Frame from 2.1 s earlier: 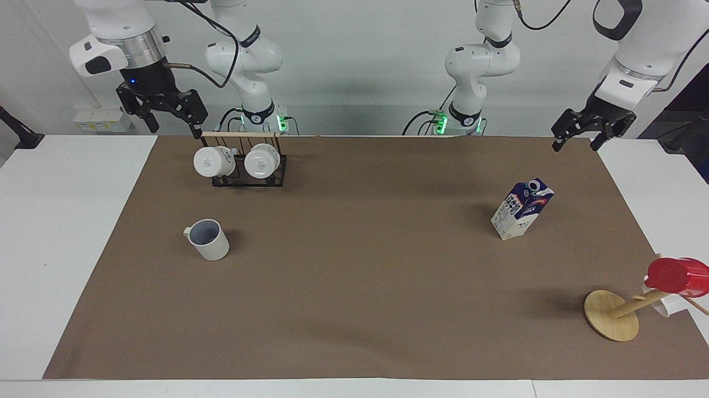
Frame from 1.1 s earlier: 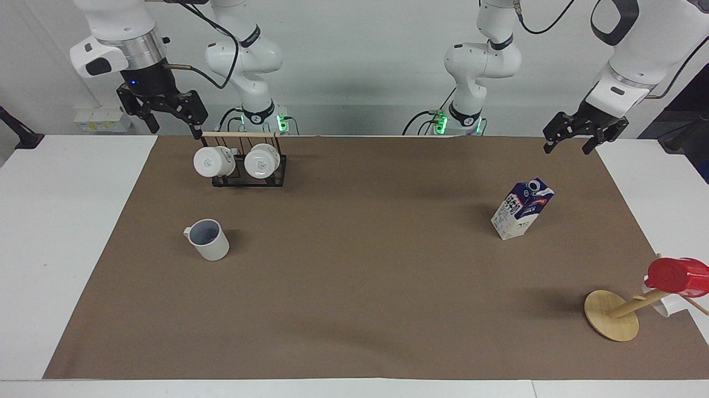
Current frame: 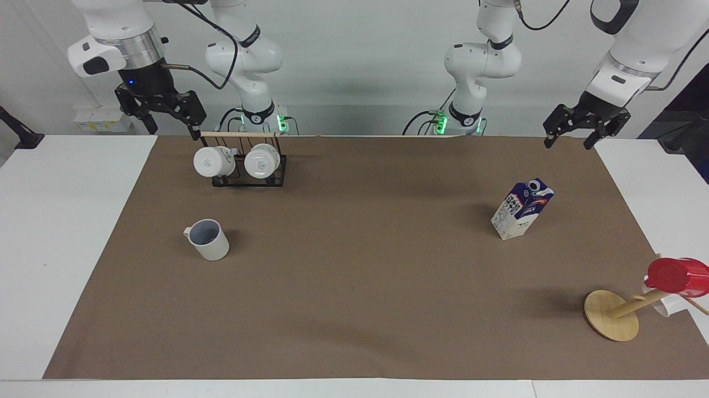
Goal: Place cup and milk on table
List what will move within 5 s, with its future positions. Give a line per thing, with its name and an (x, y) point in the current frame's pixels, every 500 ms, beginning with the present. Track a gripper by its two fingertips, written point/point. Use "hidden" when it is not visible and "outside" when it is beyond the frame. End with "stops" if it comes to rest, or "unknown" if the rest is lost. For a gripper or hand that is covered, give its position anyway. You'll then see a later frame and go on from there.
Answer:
white mug: (208, 240) (208, 240) (208, 240) (208, 240) (208, 240) (208, 240) (208, 240) (208, 240) (210, 240) (232, 237) (288, 230)
robot's right gripper: (155, 132)/(196, 138) (155, 132)/(195, 138) (156, 137)/(196, 142) (155, 147)/(194, 152) (164, 168)/(202, 174) (181, 196)/(215, 201) (196, 219)/(228, 224) (204, 231)/(233, 236) (218, 235)/(223, 236) (243, 233)/(244, 233) (303, 224)/(305, 224)

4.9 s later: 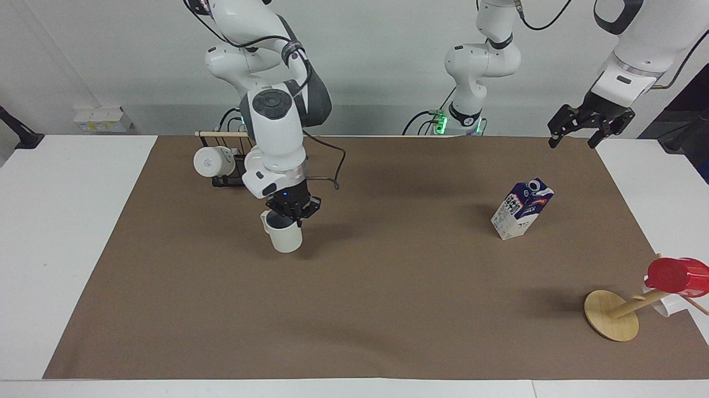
white mug: (282, 231) (317, 224) (337, 220) (345, 219) stops
blue and white milk carton: (522, 209) (522, 209) (522, 209) (522, 209) (522, 209) (522, 209) (522, 209) (522, 209) (522, 209) (522, 209) (501, 212)
robot's left gripper: (554, 145)/(590, 145) (554, 145)/(590, 145) (554, 145)/(590, 145) (554, 145)/(590, 145) (554, 145)/(590, 145) (554, 145)/(590, 145) (550, 145)/(587, 145) (548, 156)/(584, 156) (527, 191)/(559, 190) (521, 199)/(547, 198) (514, 201)/(529, 200)
robot's right gripper: (295, 225)/(297, 225) (337, 218)/(339, 218) (353, 214)/(355, 214) (353, 214)/(362, 214) (331, 206)/(364, 207) (258, 183)/(293, 189) (185, 149)/(221, 154) (165, 127)/(203, 133) stops

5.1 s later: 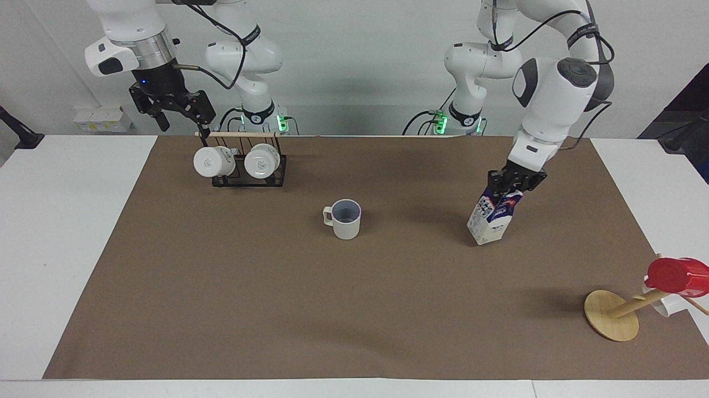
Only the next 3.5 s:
blue and white milk carton: (494, 213) (425, 204) (404, 205) stops
robot's left gripper: (496, 202)/(511, 200) (422, 191)/(437, 191) (398, 193)/(413, 193) (397, 196)/(412, 195) (393, 188)/(425, 186) (469, 160)/(505, 161) (511, 150)/(549, 152) (530, 149)/(567, 151)

